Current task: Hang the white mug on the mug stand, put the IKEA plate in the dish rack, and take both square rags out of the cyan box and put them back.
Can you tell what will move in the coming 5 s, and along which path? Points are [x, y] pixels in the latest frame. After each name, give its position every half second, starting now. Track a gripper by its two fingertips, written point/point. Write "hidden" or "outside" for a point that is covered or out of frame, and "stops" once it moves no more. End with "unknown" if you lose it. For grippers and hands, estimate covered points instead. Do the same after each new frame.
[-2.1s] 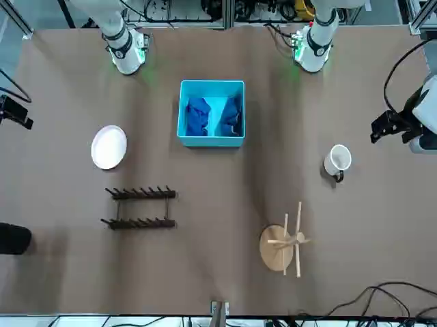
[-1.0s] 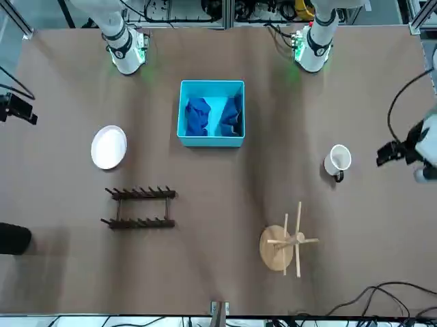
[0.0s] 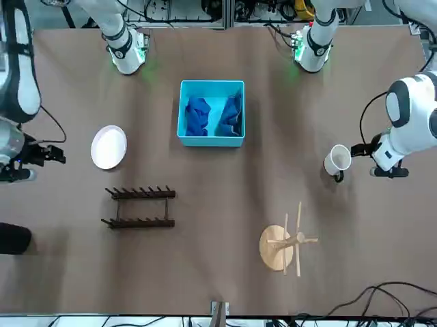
white mug with black handle: [338, 161] [338, 161] [339, 159] [341, 169] [340, 189] [335, 206] [328, 217] [322, 222] [315, 224] [308, 228] [301, 246]
white round plate: [109, 147] [109, 147] [109, 147] [107, 146] [108, 145] [110, 144] [110, 144] [110, 144] [109, 145] [109, 150] [106, 157]
left gripper: [46, 164]/[48, 154] [72, 166]/[74, 157] [94, 164]/[95, 158] [96, 163]/[96, 159] [96, 160]/[97, 157] [96, 157]/[97, 153] [96, 155]/[97, 151] [96, 155]/[97, 152] [96, 158]/[97, 155] [96, 161]/[96, 158] [90, 159]/[91, 156]
right gripper: [365, 156]/[363, 146] [345, 153]/[349, 156] [346, 153]/[349, 155] [350, 163]/[352, 165] [350, 181]/[353, 183] [345, 197]/[348, 200] [338, 207]/[341, 210] [332, 213]/[335, 216] [325, 215]/[328, 217] [319, 213]/[325, 217] [322, 206]/[336, 214]

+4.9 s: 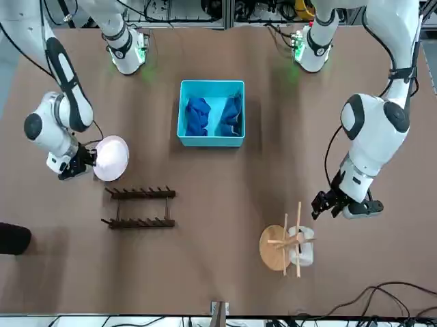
white round plate: [111, 158] [87, 152] [86, 166] [85, 180] [85, 194] [88, 201] [92, 208] [96, 207] [101, 206] [104, 206] [107, 205]
blue rag with grey backing: [231, 117] [231, 117] [231, 117] [231, 117] [231, 117] [231, 117] [231, 117] [231, 117] [231, 117] [230, 117] [239, 118]
left gripper: [96, 160]/[96, 157] [67, 155]/[68, 152] [72, 165]/[73, 163] [76, 175]/[79, 174] [81, 185]/[84, 185] [85, 192]/[88, 192] [89, 198]/[92, 198] [95, 199]/[98, 199] [100, 199]/[103, 200] [104, 200]/[106, 200] [102, 196]/[107, 198]
right gripper: [320, 208]/[335, 216] [328, 198]/[343, 205] [308, 168]/[321, 173] [287, 137]/[299, 141] [266, 107]/[277, 109] [245, 114]/[255, 116] [225, 121]/[234, 123] [227, 120]/[233, 122] [229, 120]/[232, 122] [229, 118]/[231, 119] [238, 112]/[241, 113]

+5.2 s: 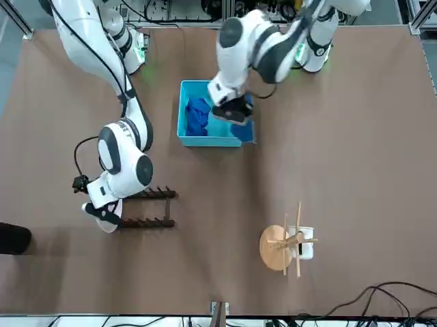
blue rag with grey backing: [243, 119] [289, 137] [295, 139] [310, 138] [330, 137] [350, 136] [341, 144] [320, 148] [297, 151] [312, 146] [337, 139]
blue square rag: [197, 117] [197, 117] [197, 117] [197, 117] [197, 117] [197, 117] [197, 117] [197, 117] [197, 118] [184, 118] [167, 118]
left gripper: [101, 195]/[108, 198] [87, 186]/[98, 191] [54, 156]/[57, 148] [85, 139]/[85, 128] [135, 127]/[133, 116] [184, 114]/[181, 104] [197, 106]/[189, 101] [199, 108]/[193, 105] [198, 112]/[195, 110] [184, 110]/[183, 108] [167, 107]/[167, 104]
right gripper: [242, 109]/[244, 110] [288, 132]/[291, 134] [295, 143]/[298, 144] [309, 144]/[311, 146] [327, 144]/[330, 145] [345, 144]/[348, 145] [336, 151]/[339, 152] [317, 155]/[320, 156] [295, 157]/[298, 159] [309, 153]/[312, 154] [332, 147]/[335, 148]

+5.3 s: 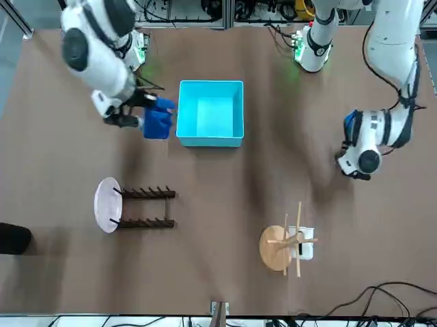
blue rag with grey backing: [352, 135] [354, 136] [335, 127] [304, 129] [262, 113] [231, 108] [228, 110] [227, 117] [226, 116] stops
blue square rag: [158, 118] [108, 137] [88, 153] [84, 157] [91, 159] [108, 161] [126, 160] [117, 159] [102, 159] [106, 149] [110, 139]
left gripper: [157, 105]/[157, 102] [103, 123]/[103, 120] [81, 141]/[81, 138] [76, 146]/[76, 143] [90, 151]/[90, 147] [111, 153]/[111, 149] [131, 153]/[131, 149] [112, 153]/[112, 150] [94, 150]/[94, 146] [100, 138]/[100, 134] [105, 126]/[105, 122]
right gripper: [346, 143]/[349, 144] [349, 142]/[352, 144] [333, 136]/[335, 138] [304, 123]/[307, 124] [262, 106]/[265, 108] [230, 104]/[233, 105] [227, 106]/[229, 107] [225, 114]/[231, 117] [223, 119]/[234, 123] [268, 122]/[281, 127] [313, 125]/[329, 131]

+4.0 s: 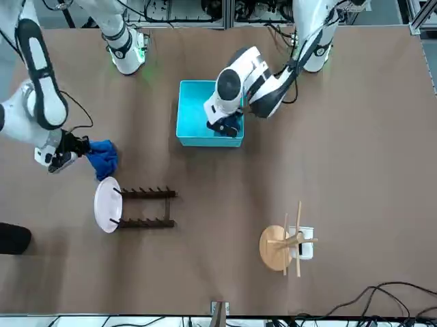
blue square rag: [102, 159] [106, 149] [110, 139] [141, 127] [178, 115] [193, 108] [195, 106] [195, 117] stops
left gripper: [94, 150]/[94, 146] [100, 138]/[100, 134] [105, 126]/[105, 122] [140, 113]/[139, 110] [182, 101]/[180, 98] [199, 96]/[197, 94] [201, 96]/[198, 94] [199, 100]/[190, 96] [168, 125]/[166, 114] [100, 157]/[102, 145] [51, 168]/[53, 157]
right gripper: [223, 119]/[234, 123] [268, 122]/[281, 127] [313, 125]/[329, 131] [351, 126]/[360, 126] [388, 128]/[386, 118] [400, 132]/[394, 118] [396, 138]/[391, 123] stops

